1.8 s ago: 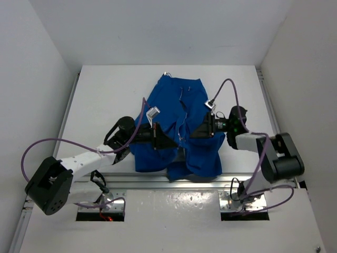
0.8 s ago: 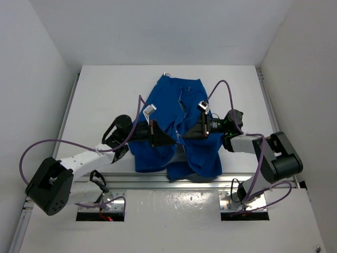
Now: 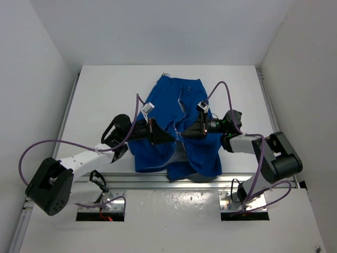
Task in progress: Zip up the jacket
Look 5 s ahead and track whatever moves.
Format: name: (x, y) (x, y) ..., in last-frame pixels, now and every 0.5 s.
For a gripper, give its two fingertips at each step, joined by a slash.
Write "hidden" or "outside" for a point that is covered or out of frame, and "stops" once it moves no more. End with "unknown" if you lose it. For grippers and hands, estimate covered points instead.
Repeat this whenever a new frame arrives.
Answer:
robot's left gripper: (175, 138)/(175, 138) (174, 137)/(175, 137) (175, 137)/(175, 137) (177, 140)/(177, 140) (178, 145)/(178, 146) (176, 150)/(176, 150) (173, 139)/(173, 139) stops
robot's right gripper: (181, 134)/(181, 135) (181, 133)/(181, 134) (180, 133)/(180, 134) (186, 126)/(186, 126) (186, 128)/(186, 128) (185, 123)/(184, 125) (184, 134)/(183, 140) (178, 133)/(177, 139) (180, 123)/(180, 127) (177, 128)/(176, 131) (178, 125)/(177, 127)

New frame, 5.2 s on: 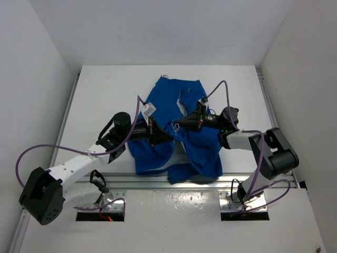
robot's left gripper: (173, 137)/(173, 137) (173, 137)/(173, 137) (173, 137)/(173, 137) (173, 136)/(173, 137) (173, 135)/(173, 136) (173, 135)/(174, 135) (173, 134)/(174, 135) (173, 135)/(174, 135) (173, 135)/(174, 135) (173, 135)/(173, 135) (176, 145)/(177, 145)
robot's right gripper: (178, 121)/(177, 123) (177, 125)/(176, 129) (178, 126)/(177, 133) (173, 125)/(173, 130) (175, 123)/(174, 127) (177, 122)/(176, 124) (177, 124)/(177, 125) (180, 126)/(180, 126) (177, 128)/(177, 129) (178, 129)/(178, 129) (180, 127)/(180, 127)

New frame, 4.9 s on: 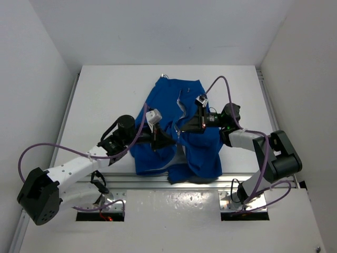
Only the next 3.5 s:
blue zip-up jacket: (179, 132) (179, 135) (181, 138) (184, 141) (188, 142) (192, 136) (180, 124) (177, 123)
robot's left gripper: (176, 142)/(176, 142) (175, 152)/(175, 153) (172, 162)/(172, 163) (168, 166)/(168, 167) (165, 166)/(164, 166) (156, 142)/(156, 143) (124, 96)/(125, 96) (106, 79)/(126, 82)
robot's right gripper: (180, 128)/(180, 128) (182, 126)/(182, 126) (189, 110)/(189, 110) (201, 92)/(201, 92) (220, 81)/(220, 81) (232, 80)/(232, 80) (235, 76)/(235, 76) (235, 68)/(246, 70)

